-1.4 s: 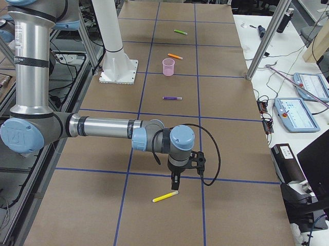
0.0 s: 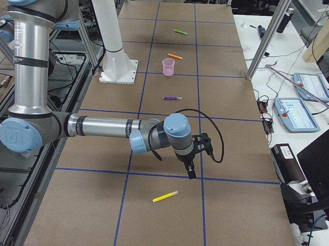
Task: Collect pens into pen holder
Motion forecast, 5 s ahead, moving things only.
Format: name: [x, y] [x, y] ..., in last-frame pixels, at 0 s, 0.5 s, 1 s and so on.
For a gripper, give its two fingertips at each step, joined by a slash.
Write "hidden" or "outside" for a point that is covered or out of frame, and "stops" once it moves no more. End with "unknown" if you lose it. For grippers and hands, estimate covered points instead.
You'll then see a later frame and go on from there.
yellow pen: [166, 196] [166, 196] [166, 196] [166, 196] [166, 196] [166, 196] [166, 195] [173, 183] [189, 159] [200, 124] [199, 91]
robot's right gripper: [188, 158]/[193, 175] [176, 180]/[180, 198] [168, 186]/[172, 203] [167, 188]/[171, 202] [171, 191]/[173, 199] [171, 190]/[173, 198] [171, 193]/[172, 196] [176, 187]/[177, 190] [194, 165]/[195, 168] [204, 121]/[206, 123] [205, 84]/[207, 86]

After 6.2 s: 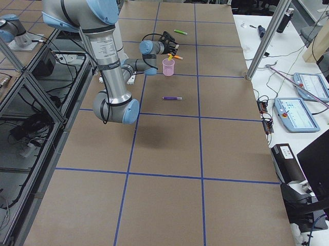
yellow pen: [172, 54] [170, 61] [169, 64] stops
robot's left gripper: outside outside outside outside/[185, 0] [186, 9]/[182, 13] [186, 21]/[183, 25] [188, 30]/[184, 34] [186, 33]/[185, 35] stops
robot's right gripper: [175, 49]/[177, 50] [172, 47]/[175, 50] [174, 44]/[181, 53] [193, 58]/[197, 69] [206, 91]/[213, 102] [205, 127]/[213, 141] [202, 136]/[209, 152] stops

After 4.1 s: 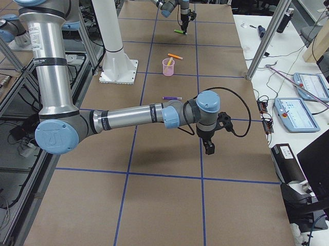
green pen: [180, 32] [180, 32] [180, 32] [183, 31] [184, 31] [180, 42] [176, 52] [174, 57] [172, 61] [170, 64] hidden
robot's left gripper: [185, 33]/[184, 35] [185, 33]/[184, 35] [184, 34]/[184, 35] [185, 33]/[184, 34] [190, 32]/[188, 33] [188, 38]/[186, 38] [180, 51]/[178, 51] [177, 56]/[175, 56] [175, 58]/[171, 58] [178, 55]/[167, 55] [178, 51]/[169, 52]
robot's right gripper: [201, 137]/[208, 153] [201, 137]/[207, 153] [201, 138]/[207, 153] [201, 138]/[208, 153] [201, 137]/[208, 153] [201, 136]/[208, 152] [202, 136]/[209, 151] [202, 136]/[209, 151] [202, 136]/[209, 151] [203, 133]/[210, 148] [203, 120]/[209, 135]

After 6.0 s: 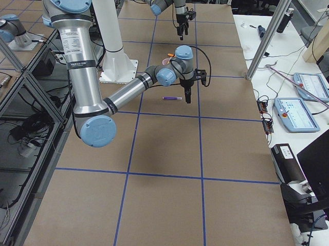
purple pen: [172, 98] [172, 98] [172, 98] [172, 98] [173, 97] [173, 96] [175, 91] [180, 75] [181, 64] [176, 61] [171, 58]
robot's right gripper: [189, 92]/[189, 103] [178, 92]/[178, 102] [174, 95]/[175, 104] [174, 96]/[174, 102] [174, 98]/[174, 101] [174, 98]/[174, 100] [177, 93]/[178, 94] [186, 73]/[186, 75] [181, 61]/[182, 63] [174, 55]/[175, 57] [171, 55]/[172, 56]

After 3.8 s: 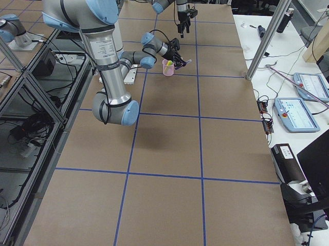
purple pen: [183, 65] [178, 62] [173, 59] [169, 57] [169, 57] [169, 59] [169, 62] [169, 65] stops
robot's left gripper: [188, 34]/[183, 39] [188, 35]/[182, 39] [188, 35]/[183, 39] [188, 35]/[183, 39] [188, 35]/[182, 39] [188, 35]/[182, 39] [188, 35]/[182, 40] [186, 39]/[182, 44] [184, 47]/[180, 53] [183, 53]/[179, 58] [179, 57]/[176, 61]
robot's right gripper: [185, 64]/[185, 66] [175, 56]/[176, 58] [172, 55]/[173, 56] [170, 56]/[171, 57] [170, 55]/[171, 57] [170, 53]/[172, 56] [169, 50]/[175, 57] [183, 56]/[189, 65] [197, 70]/[201, 80] [203, 87]/[207, 99] [204, 97]/[209, 109]

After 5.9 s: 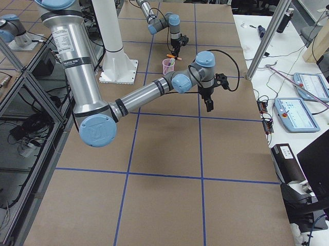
orange pen: [174, 57] [175, 54] [176, 49] [176, 47] [174, 51] [172, 55] [170, 60] [169, 65] stops
robot's left gripper: [177, 59]/[176, 60] [178, 56]/[177, 57] [177, 49]/[176, 49] [180, 48]/[178, 48] [176, 53]/[175, 53] [173, 56]/[171, 56] [174, 57]/[170, 56] [177, 54]/[167, 54] [190, 48]/[181, 49] [202, 27]/[196, 29] [205, 8]/[199, 11]
robot's right gripper: [204, 99]/[209, 111] [205, 99]/[210, 111] [208, 104]/[214, 116] [209, 106]/[216, 119] [209, 107]/[216, 119] [210, 107]/[216, 119] [210, 107]/[216, 120] [212, 113]/[218, 126] [208, 136]/[212, 152] [189, 162]/[191, 180] [180, 169]/[182, 188]

